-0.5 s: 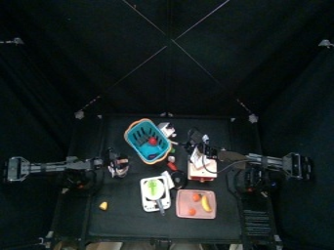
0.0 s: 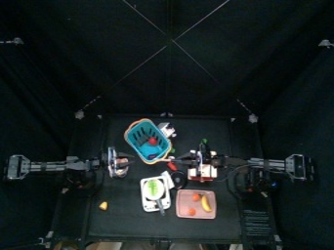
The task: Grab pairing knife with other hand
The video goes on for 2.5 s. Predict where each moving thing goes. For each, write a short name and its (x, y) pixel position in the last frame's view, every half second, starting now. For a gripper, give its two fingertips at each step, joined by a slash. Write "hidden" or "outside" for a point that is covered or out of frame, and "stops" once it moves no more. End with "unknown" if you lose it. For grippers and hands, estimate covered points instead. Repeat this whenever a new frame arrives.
small paring knife: (167, 160) (161, 162) (155, 165) (149, 168) (149, 170) (149, 171)
left gripper: (135, 156)/(135, 162) (137, 159)/(137, 165) (140, 162)/(139, 167) (142, 165)/(141, 170) (142, 168)/(142, 171) (142, 171)/(142, 172)
right gripper: (171, 161)/(171, 159) (166, 163)/(166, 161) (161, 166)/(161, 164) (156, 169)/(156, 166) (155, 171)/(155, 168) (155, 173)/(155, 169)

